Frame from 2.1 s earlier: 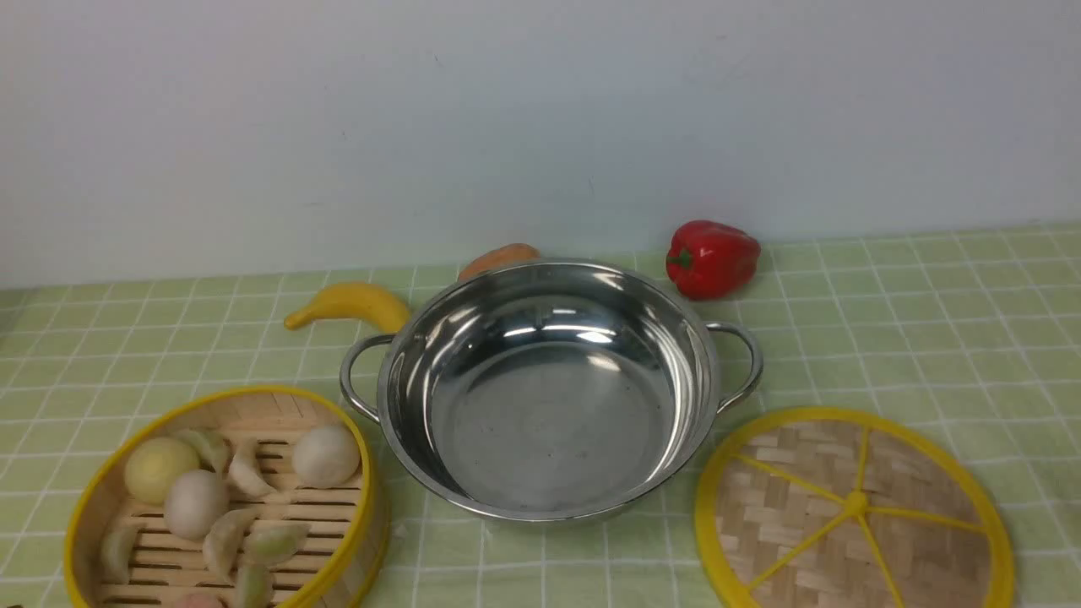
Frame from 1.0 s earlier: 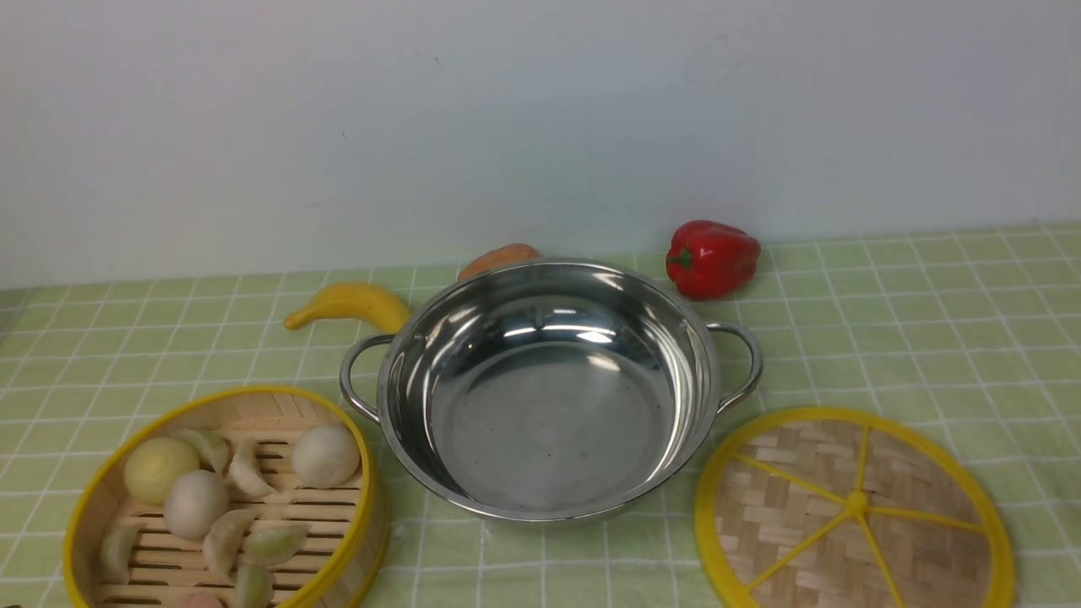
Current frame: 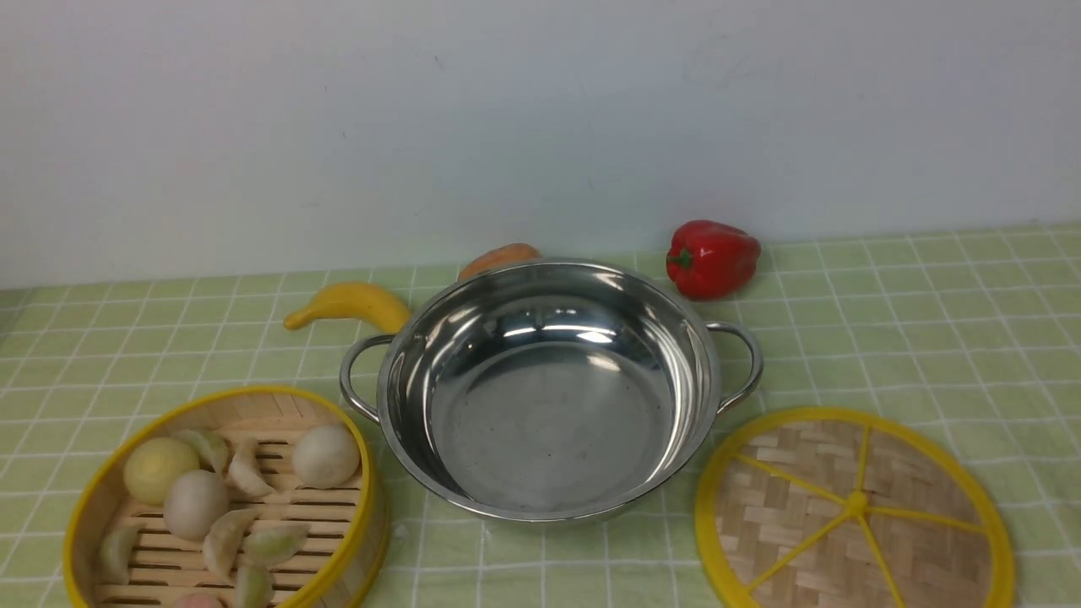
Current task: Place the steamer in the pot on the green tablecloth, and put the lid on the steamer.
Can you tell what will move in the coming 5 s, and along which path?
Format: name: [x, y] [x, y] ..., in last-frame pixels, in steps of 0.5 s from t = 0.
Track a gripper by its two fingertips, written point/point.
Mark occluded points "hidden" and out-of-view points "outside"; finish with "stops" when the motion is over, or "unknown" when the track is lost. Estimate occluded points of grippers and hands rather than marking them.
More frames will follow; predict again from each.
bamboo steamer with dumplings: [226, 519] [226, 519] [226, 519] [226, 519] [226, 519] [226, 519] [215, 514] [187, 504] [158, 494] [189, 372] [429, 322]
robot's left gripper: outside outside outside [60, 549]/[110, 537] [11, 506]/[64, 496] outside/[44, 522] [54, 527]/[95, 516] [86, 531]/[101, 528] [37, 550]/[45, 548] outside [349, 266]/[356, 266]
robot's right gripper: outside outside outside outside [1060, 445]/outside [1021, 443]/[1061, 439] [1006, 439]/[1045, 435] [1005, 443]/[1044, 438] [1005, 451]/[1043, 446] [1006, 466]/[1045, 461] [1006, 474]/[1045, 469]

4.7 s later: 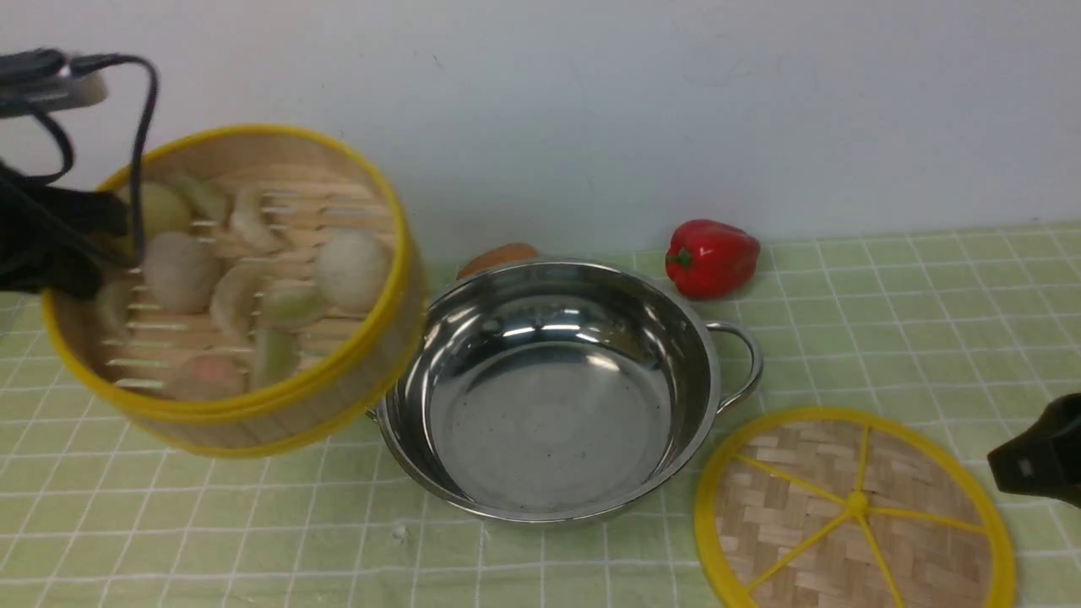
bamboo steamer with dumplings: [235, 289] [559, 345] [557, 370] [551, 388] stops
yellow-rimmed woven lid: [855, 519] [855, 519] [855, 519] [855, 519] [855, 519] [855, 519] [855, 519] [850, 502] [824, 420] [799, 337] [657, 350]
robot's left gripper: [62, 288]/[71, 287] [427, 302]/[434, 303] [438, 329]/[445, 329] [438, 357]/[444, 358] [425, 344]/[463, 350] [406, 168]/[451, 174] outside [40, 318]/[40, 318] [123, 380]/[123, 380] [127, 398]/[127, 398] [125, 412]/[125, 412]
robot's right gripper: [1007, 470]/[1045, 464] [1007, 481]/[1046, 475] [1007, 482]/[1045, 477] [1007, 484]/[1045, 478] [1007, 484]/[1045, 478] [897, 486]/[928, 478] [904, 480]/[942, 467] [853, 488]/[889, 476] [854, 507]/[874, 500] [880, 344]/[904, 336] [569, 269]/[588, 260]

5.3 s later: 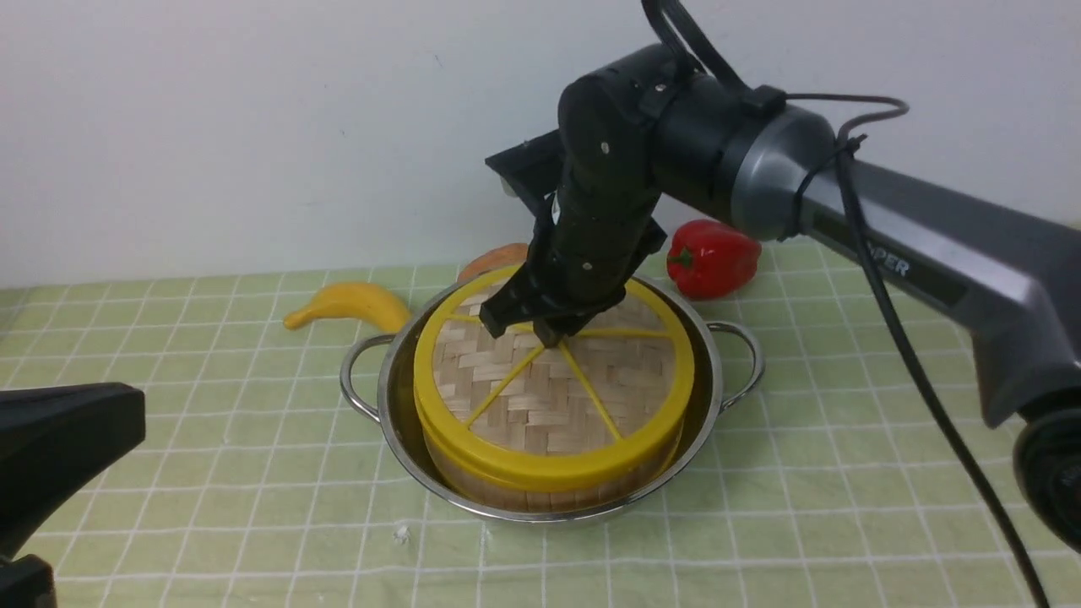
robot's left gripper: [124, 413]/[124, 413] [124, 413]/[124, 413] [123, 412]/[125, 413] [122, 412]/[125, 413] [122, 412]/[125, 413] [122, 412]/[125, 414] [122, 412]/[125, 414] [122, 412]/[125, 414] [116, 410]/[121, 413] [110, 379]/[117, 382] [111, 379]/[119, 383]
robot's right gripper: [547, 333]/[564, 324] [545, 332]/[563, 323] [544, 322]/[561, 313] [542, 326]/[559, 317] [532, 331]/[549, 323] [532, 332]/[549, 324] [537, 335]/[554, 327] [513, 303]/[557, 281] outside outside outside

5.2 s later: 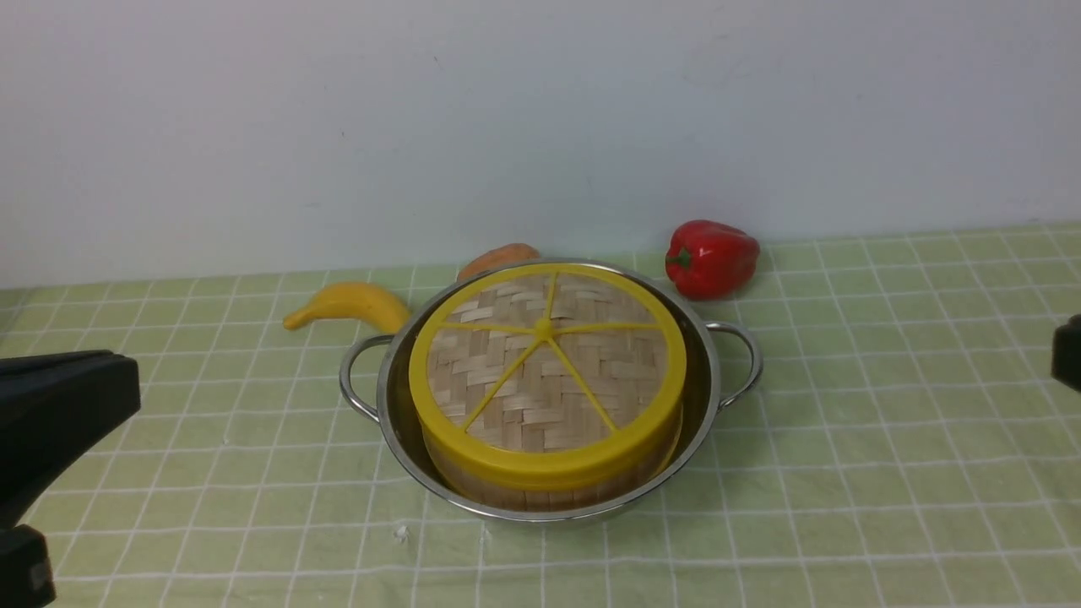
robot's left gripper: [109, 379]/[121, 384] [107, 378]/[124, 385] [105, 375]/[128, 384] [106, 374]/[133, 385] [17, 347]/[51, 360] outside/[35, 533] outside/[34, 563] outside/[31, 559] [11, 572]/[59, 574] stops

